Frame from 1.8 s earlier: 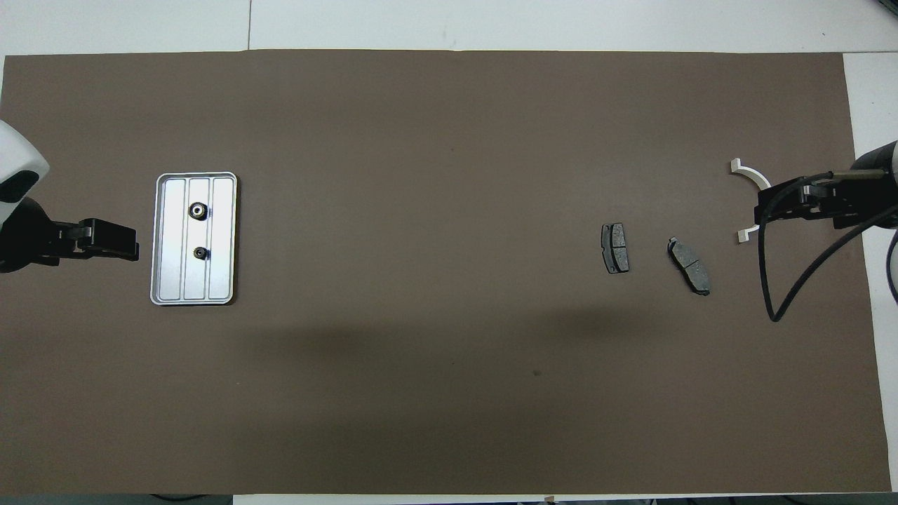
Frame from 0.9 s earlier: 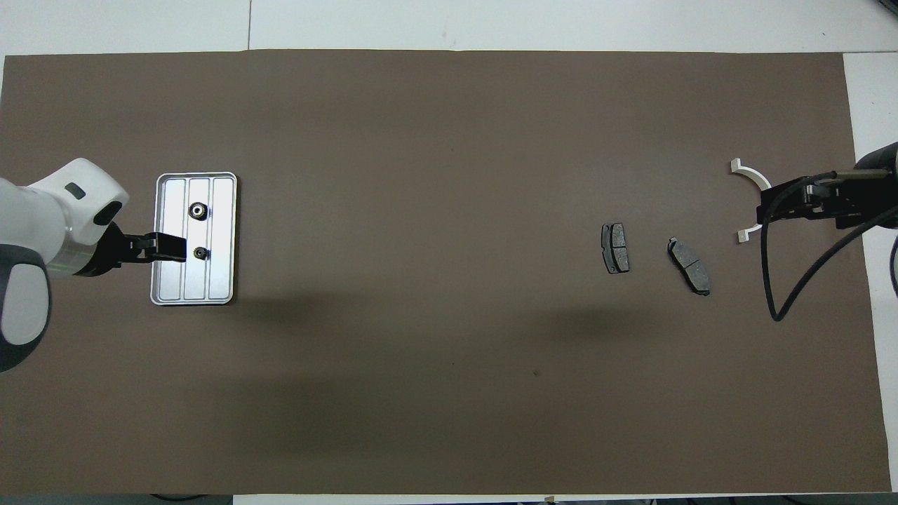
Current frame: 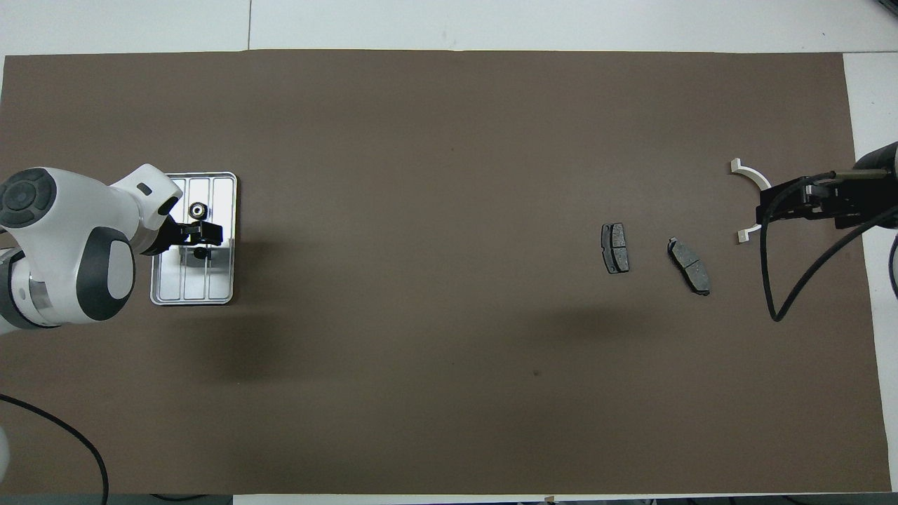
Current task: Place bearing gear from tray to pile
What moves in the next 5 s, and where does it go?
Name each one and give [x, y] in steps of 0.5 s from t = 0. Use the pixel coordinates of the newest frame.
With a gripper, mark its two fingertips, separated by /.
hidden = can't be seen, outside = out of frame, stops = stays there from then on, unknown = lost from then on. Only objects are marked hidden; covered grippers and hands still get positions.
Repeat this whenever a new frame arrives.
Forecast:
robot's left gripper: [216, 238]/[168, 243] [219, 247]/[175, 252] [211, 248]/[193, 250] [221, 226]/[208, 229] [387, 233]/[374, 238] [436, 248]/[425, 253] [435, 252]/[424, 257] [428, 218]/[380, 237] [165, 178]/[96, 187] [174, 177]/[119, 182] [199, 184]/[150, 189]
robot's right gripper: [837, 219]/[762, 216] [837, 219]/[762, 216] [838, 219]/[762, 215] [837, 219]/[762, 216] [802, 213]/[734, 210] [739, 201]/[683, 198] [720, 194]/[666, 191] [702, 196]/[648, 191] [566, 229]/[516, 206] [469, 259]/[425, 232] [453, 265]/[413, 240]

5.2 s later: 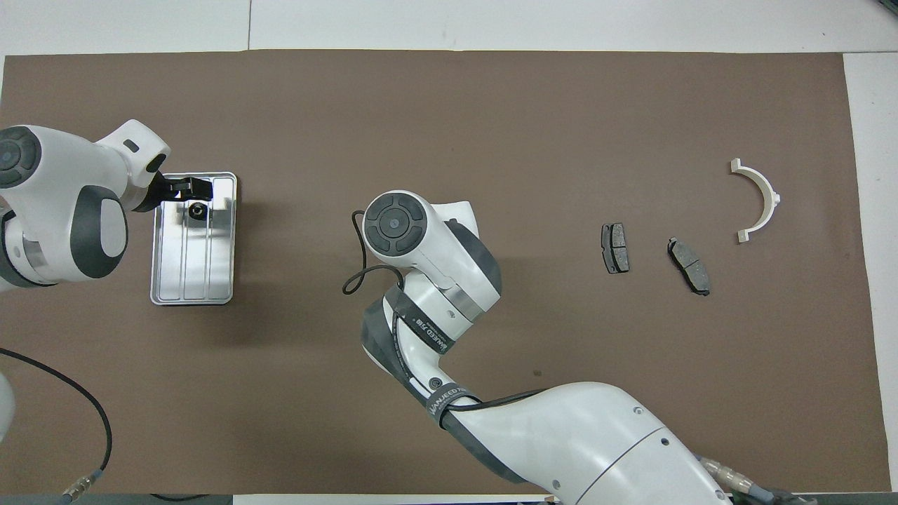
robot's left gripper: [206, 194]/[159, 198] [216, 205]/[169, 211] [220, 210]/[177, 216] [207, 208]/[189, 211] [167, 169]/[146, 173] [367, 188]/[346, 197] [411, 237]/[393, 245] [415, 237]/[399, 245] [416, 238]/[400, 246] [417, 237]/[399, 246] [326, 162]/[272, 186]
robot's right gripper: [449, 259]/[408, 235] [447, 267]/[409, 243] [437, 262]/[418, 249] [435, 257]/[425, 251] [502, 215]/[489, 210] [655, 151]/[640, 152] [670, 144]/[657, 146] [667, 141]/[655, 143] [673, 140]/[649, 144] [692, 136]/[642, 144] [691, 145]/[633, 151]

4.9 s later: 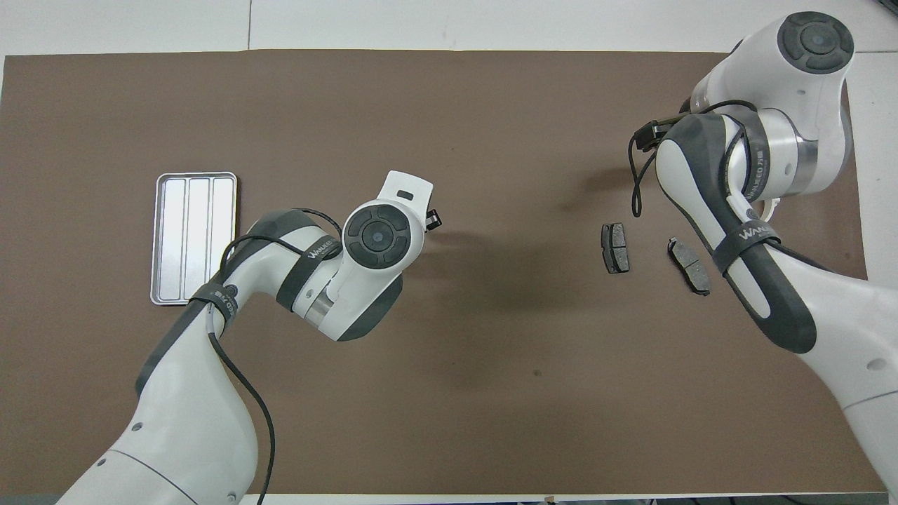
robot's left gripper: [358, 176]/[307, 200] [33, 176]/outside [79, 231]/outside [126, 224]/[49, 229] [126, 234]/[50, 239] stops
robot's right gripper: [696, 142]/[639, 150] [541, 205]/[487, 184] [454, 256]/[409, 230] [442, 261]/[401, 237] [426, 262]/[390, 241] [413, 252]/[398, 244] [452, 232]/[436, 224] [600, 154]/[579, 152] [640, 155]/[622, 154] [632, 162]/[615, 161] [642, 160]/[605, 158]

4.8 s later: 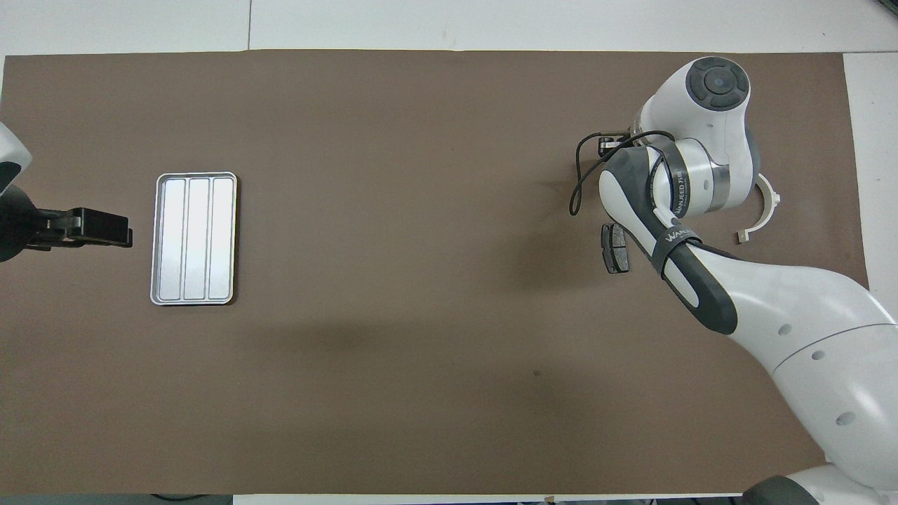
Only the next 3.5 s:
robot's right gripper: [636, 162]/[611, 161] [656, 150]/[607, 147] [689, 139]/[635, 135] [779, 179]/[705, 171] [841, 240]/[755, 240] [823, 243]/[742, 244] [818, 243]/[738, 244] unknown

